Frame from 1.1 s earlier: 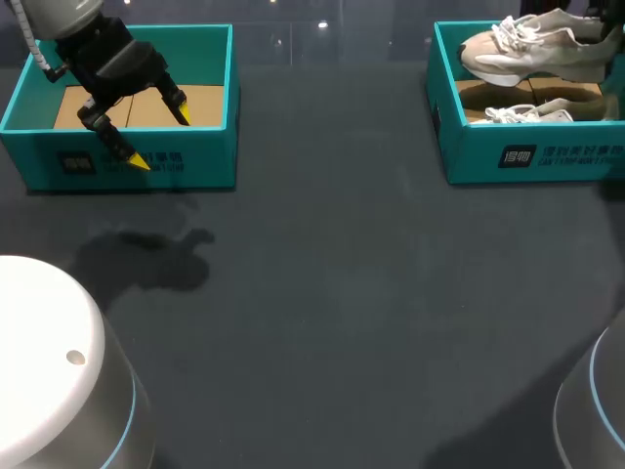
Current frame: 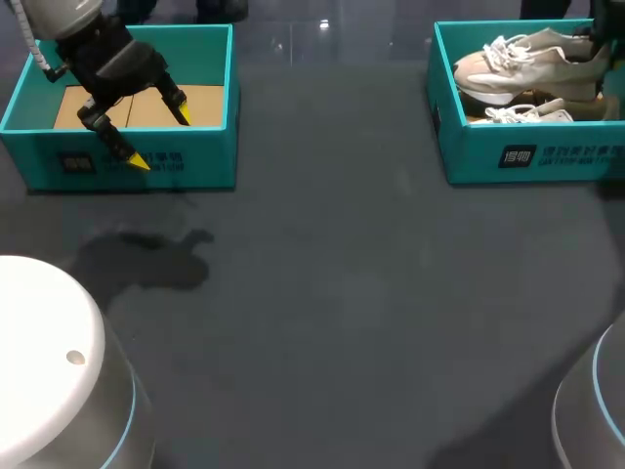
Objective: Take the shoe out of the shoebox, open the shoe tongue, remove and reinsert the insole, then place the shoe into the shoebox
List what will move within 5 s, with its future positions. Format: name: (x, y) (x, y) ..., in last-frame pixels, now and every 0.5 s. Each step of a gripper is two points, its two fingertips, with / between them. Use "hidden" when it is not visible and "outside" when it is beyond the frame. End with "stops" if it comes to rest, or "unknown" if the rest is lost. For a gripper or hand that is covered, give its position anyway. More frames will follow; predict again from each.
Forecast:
white sneaker: (533, 67) (531, 74) (530, 78) stops
robot's left gripper: (182, 128)/(147, 167) (182, 128)/(147, 167) (182, 128)/(147, 167) (182, 128)/(147, 167) (182, 128)/(147, 167) (182, 128)/(147, 167) (182, 128)/(147, 167) (182, 128)/(147, 167) (182, 128)/(147, 167) (182, 128)/(147, 167) (148, 101)/(128, 142)
robot's right gripper: (601, 69)/(611, 68) (597, 76)/(607, 75) (596, 81)/(605, 80) (595, 87)/(603, 86) (592, 89)/(601, 88) (589, 88)/(601, 87) (583, 84)/(604, 82) (573, 75)/(615, 72) (567, 54)/(613, 52) (556, 45)/(606, 42) (547, 63)/(600, 62)

